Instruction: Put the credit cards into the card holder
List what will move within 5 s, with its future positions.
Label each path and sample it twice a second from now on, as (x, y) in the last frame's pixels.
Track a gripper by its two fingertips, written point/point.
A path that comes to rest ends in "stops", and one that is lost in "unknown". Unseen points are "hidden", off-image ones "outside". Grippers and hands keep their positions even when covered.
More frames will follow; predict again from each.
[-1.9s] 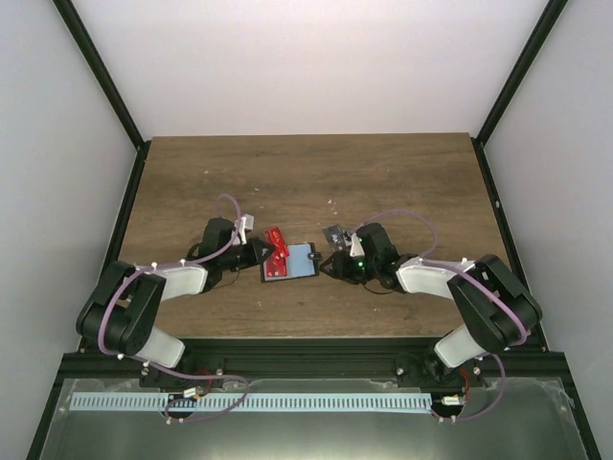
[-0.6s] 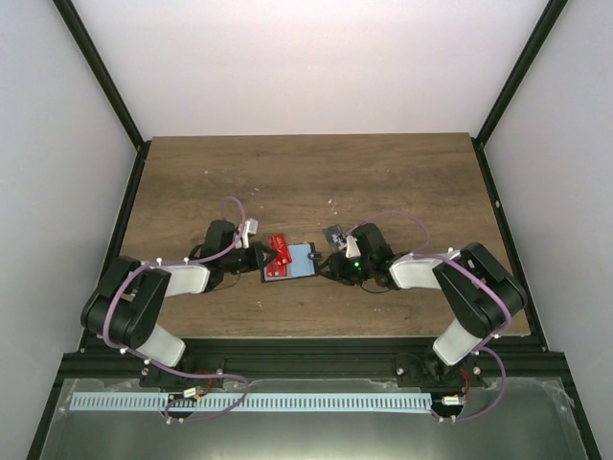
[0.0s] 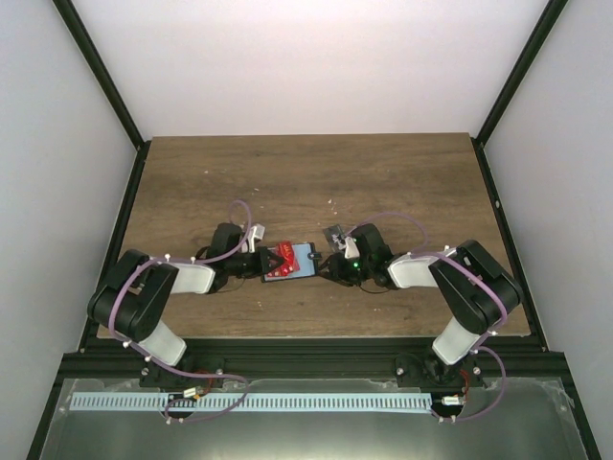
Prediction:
red credit card: (286, 257) (292, 261) (299, 260) (301, 260) (307, 261) (307, 261) (304, 260) (296, 260) (292, 259) stops
robot's left gripper: (284, 260)/(284, 260) (289, 264)/(289, 264) (295, 263)/(295, 263) (296, 263)/(296, 263) (300, 263)/(300, 263) (300, 263)/(301, 263) (290, 262)/(302, 261) (277, 257)/(294, 257) (277, 265)/(277, 265) (281, 265)/(281, 265) (282, 265)/(282, 265)
robot's right gripper: (316, 271)/(325, 274) (316, 271)/(324, 274) (316, 272)/(323, 275) (313, 267)/(321, 269) (311, 264)/(319, 266) (312, 257)/(320, 259) (313, 258)/(321, 260) (309, 258)/(317, 259) (297, 260)/(305, 261) (295, 260)/(303, 261) (290, 261)/(297, 263)

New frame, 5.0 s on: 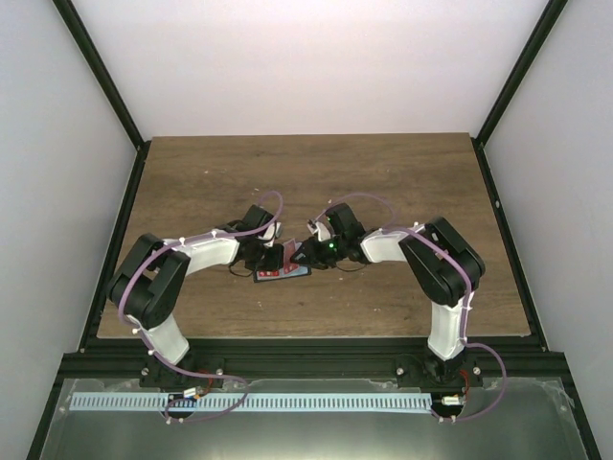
red credit card: (290, 256) (286, 255) (267, 260) (263, 262) (263, 262) (263, 262) (263, 262) hidden hidden hidden hidden
black VIP credit card: hidden hidden hidden hidden (336, 239) (335, 241) (325, 261) (309, 296) (308, 298) (308, 298) (307, 304)
robot's left gripper: (282, 265)/(282, 265) (280, 265)/(280, 265) (262, 263)/(264, 263) (243, 257)/(248, 256) (280, 253)/(286, 253) (287, 251)/(292, 251) (283, 259)/(289, 259) (285, 273)/(290, 273) (295, 285)/(300, 285) (301, 279)/(306, 280) (301, 287)/(306, 288)
robot's right gripper: (290, 261)/(297, 263) (286, 260)/(293, 262) (268, 261)/(275, 262) (247, 258)/(255, 259) (308, 218)/(321, 219) (332, 220)/(343, 219) (320, 265)/(330, 263) (309, 322)/(320, 318) (326, 289)/(338, 289) (309, 276)/(315, 277) (306, 287)/(312, 287)

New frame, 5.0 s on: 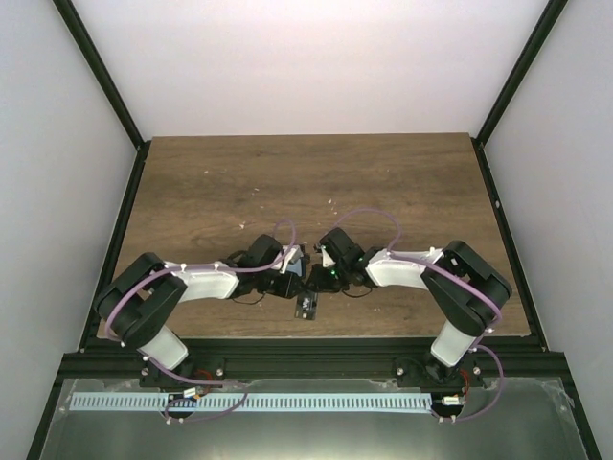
black VIP credit card: (306, 305) (306, 325) (306, 330) (306, 329) (305, 327) (303, 321) (302, 297) (301, 273) (292, 255) (268, 246) (262, 249)
robot's left gripper: (300, 288)/(305, 289) (298, 313)/(302, 315) (295, 312)/(300, 314) (295, 312)/(300, 313) (293, 313)/(298, 314) (290, 309)/(295, 310) (268, 257)/(279, 258) (287, 256)/(292, 260) (296, 261)/(296, 262) (273, 243)/(273, 243) (256, 250)/(256, 250)
robot's right gripper: (306, 288)/(311, 288) (295, 306)/(300, 306) (310, 314)/(320, 315) (315, 342)/(329, 345) (305, 340)/(316, 344) (306, 336)/(306, 336) (317, 283)/(317, 283) (309, 273)/(309, 273) (308, 275)/(308, 275) (303, 258)/(308, 256) (304, 261)/(313, 262)

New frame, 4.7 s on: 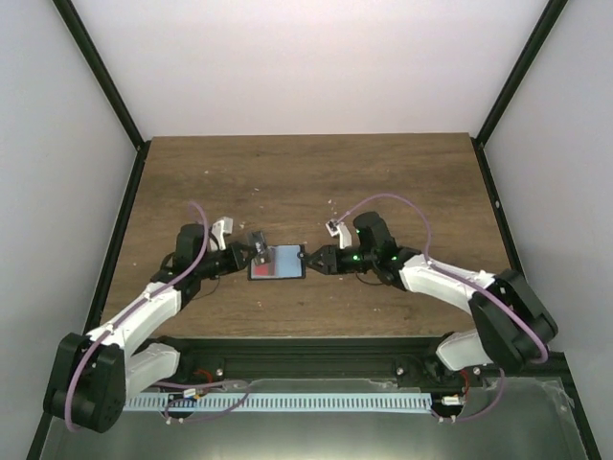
black VIP credit card: (260, 247) (264, 250) (267, 252) (267, 252) (268, 253) (269, 253) (268, 253) (268, 255) (270, 257) (272, 261) (274, 262)
robot's left gripper: (257, 250)/(257, 250) (260, 252)/(260, 252) (265, 254)/(265, 254) (265, 254)/(265, 254) (265, 254)/(265, 254) (267, 257)/(267, 257) (265, 255)/(265, 255) (265, 257)/(265, 257) (269, 259)/(269, 259) (269, 263)/(269, 263) (269, 264)/(269, 264)

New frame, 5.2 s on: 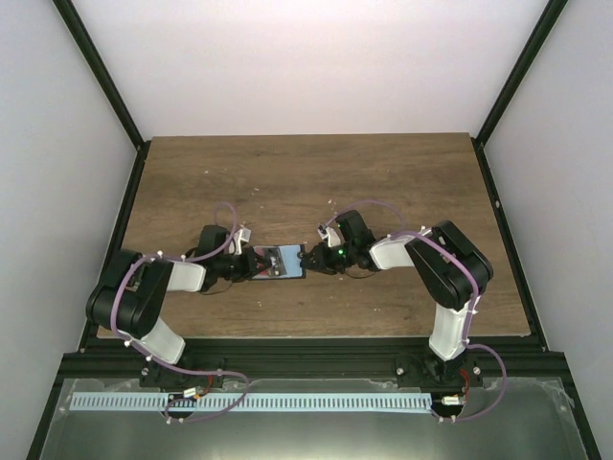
black VIP credit card: (275, 262) (278, 261) (282, 261) (288, 261) (294, 261) (286, 263) (285, 264) stops
robot's left gripper: (271, 264)/(271, 264) (272, 264)/(272, 264) (278, 263)/(278, 263) (287, 262)/(287, 262) (291, 262)/(296, 260) (273, 268)/(289, 264) (247, 261)/(273, 256) (233, 268)/(258, 261) (245, 265)/(267, 259) (252, 260)/(271, 256) (249, 254)/(270, 248)
robot's right gripper: (301, 264)/(307, 266) (301, 265)/(307, 267) (302, 263)/(307, 265) (305, 261)/(310, 263) (307, 260)/(312, 262) (309, 257)/(314, 258) (290, 248)/(306, 245) (296, 261)/(309, 256) (306, 262)/(306, 262) stops

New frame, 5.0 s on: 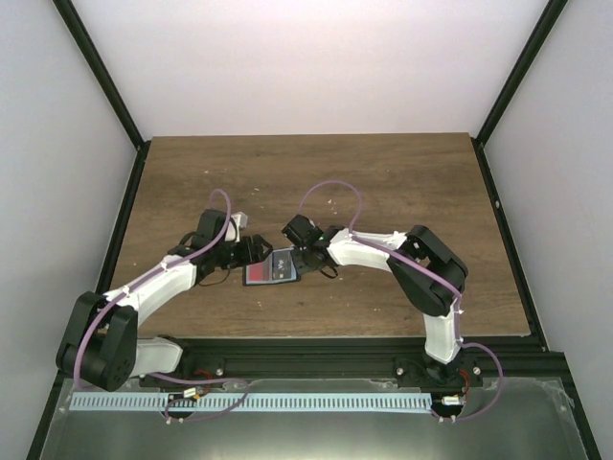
red credit card: (258, 266) (254, 267) (255, 268) (257, 268) hidden (267, 270) (269, 270) stops
robot's left gripper: (252, 254)/(272, 248) (242, 269)/(265, 262) (231, 272)/(257, 265) (246, 268)/(269, 261) (256, 262)/(276, 256) (271, 255)/(288, 250) (284, 257)/(300, 252) (238, 257)/(266, 250) (222, 274)/(249, 265) (230, 277)/(253, 268) (245, 273)/(264, 266)
robot's right gripper: (305, 262)/(306, 261) (301, 265)/(301, 264) (299, 263)/(300, 263) (297, 263)/(297, 263) (294, 265)/(295, 265) (294, 265)/(295, 265) (298, 263)/(298, 263) (293, 265)/(299, 263) (277, 256)/(286, 254) (282, 265)/(285, 264) (283, 264)/(284, 264)

